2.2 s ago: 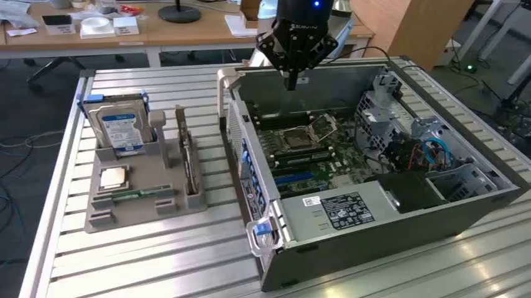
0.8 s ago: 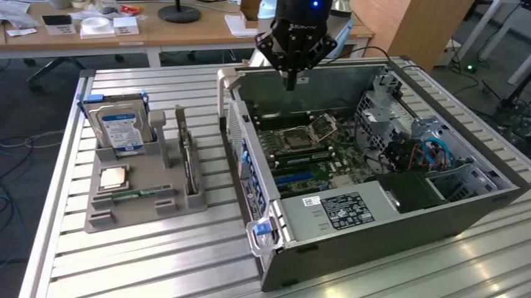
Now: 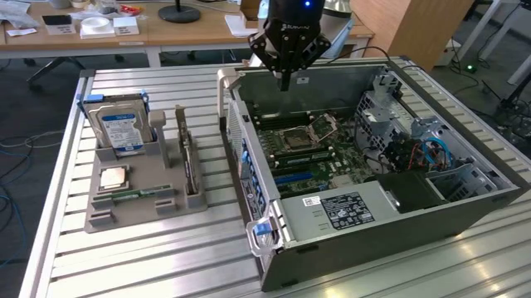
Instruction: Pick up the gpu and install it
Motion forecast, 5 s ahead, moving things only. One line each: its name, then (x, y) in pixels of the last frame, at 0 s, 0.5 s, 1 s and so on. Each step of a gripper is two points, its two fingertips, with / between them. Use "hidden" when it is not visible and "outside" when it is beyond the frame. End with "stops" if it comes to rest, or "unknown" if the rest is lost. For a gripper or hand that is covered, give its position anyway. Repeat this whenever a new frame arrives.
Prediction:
gripper: (282, 88)/(281, 88) (278, 89)/(277, 89) (274, 89)/(273, 89) (270, 90)/(270, 90) (267, 90)/(266, 90) (263, 90)/(263, 90) (260, 91)/(260, 91) (257, 91)/(257, 91) (253, 91)/(253, 91) (249, 92)/(248, 92) (244, 92)/(244, 92)

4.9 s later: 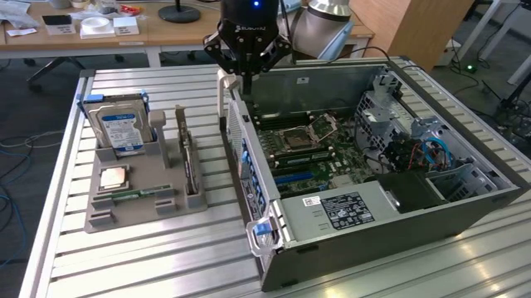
gripper: (245, 92)/(245, 92) (240, 93)/(240, 93) (234, 93)/(234, 93) (228, 94)/(228, 94) (220, 94)/(220, 94) (213, 94)/(213, 94) (206, 94)/(206, 94) (200, 94)/(199, 94) (193, 95)/(193, 95) (187, 95)/(186, 95) (180, 96)/(179, 96)

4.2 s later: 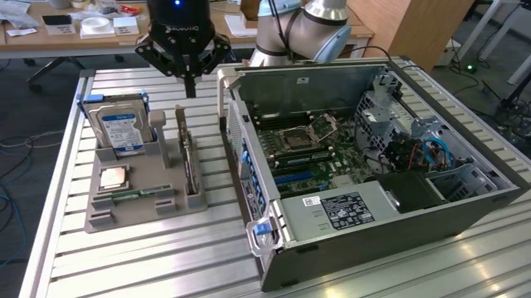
gripper: (191, 95)/(190, 95) (184, 96)/(183, 96) (177, 97)/(177, 97) (175, 97)/(174, 97) (173, 97)/(173, 97) (170, 97)/(170, 97) stops

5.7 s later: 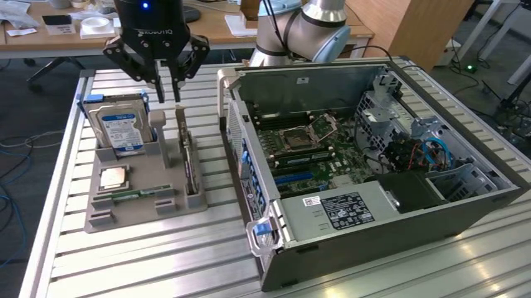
gripper: (175, 100)/(165, 100) (180, 99)/(158, 100) (182, 99)/(157, 100) (182, 101)/(157, 102) (183, 104)/(158, 106) (183, 109)/(159, 110) (184, 112)/(160, 114) (184, 115)/(160, 116) (184, 117)/(161, 119) stops

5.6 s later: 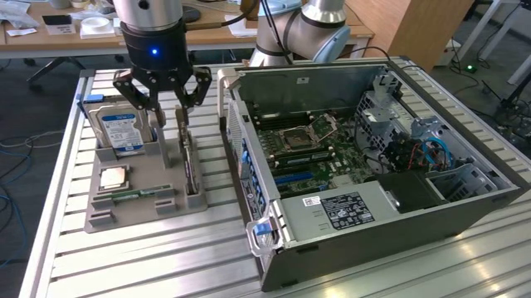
gripper: (185, 123)/(162, 124) (185, 124)/(163, 126) (185, 126)/(163, 127) (186, 127)/(163, 129) (186, 129)/(164, 130) (186, 130)/(164, 131) (186, 131)/(164, 133) (187, 133)/(164, 135) stops

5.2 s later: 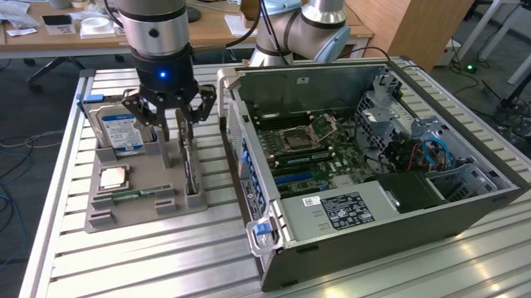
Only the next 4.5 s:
gripper: (190, 137)/(168, 139) (191, 139)/(169, 141) (191, 139)/(169, 141) (192, 139)/(170, 141) (192, 141)/(171, 143) (193, 144)/(171, 146) (193, 144)/(171, 146) (193, 145)/(171, 147) (193, 147)/(172, 149) (193, 150)/(172, 152)

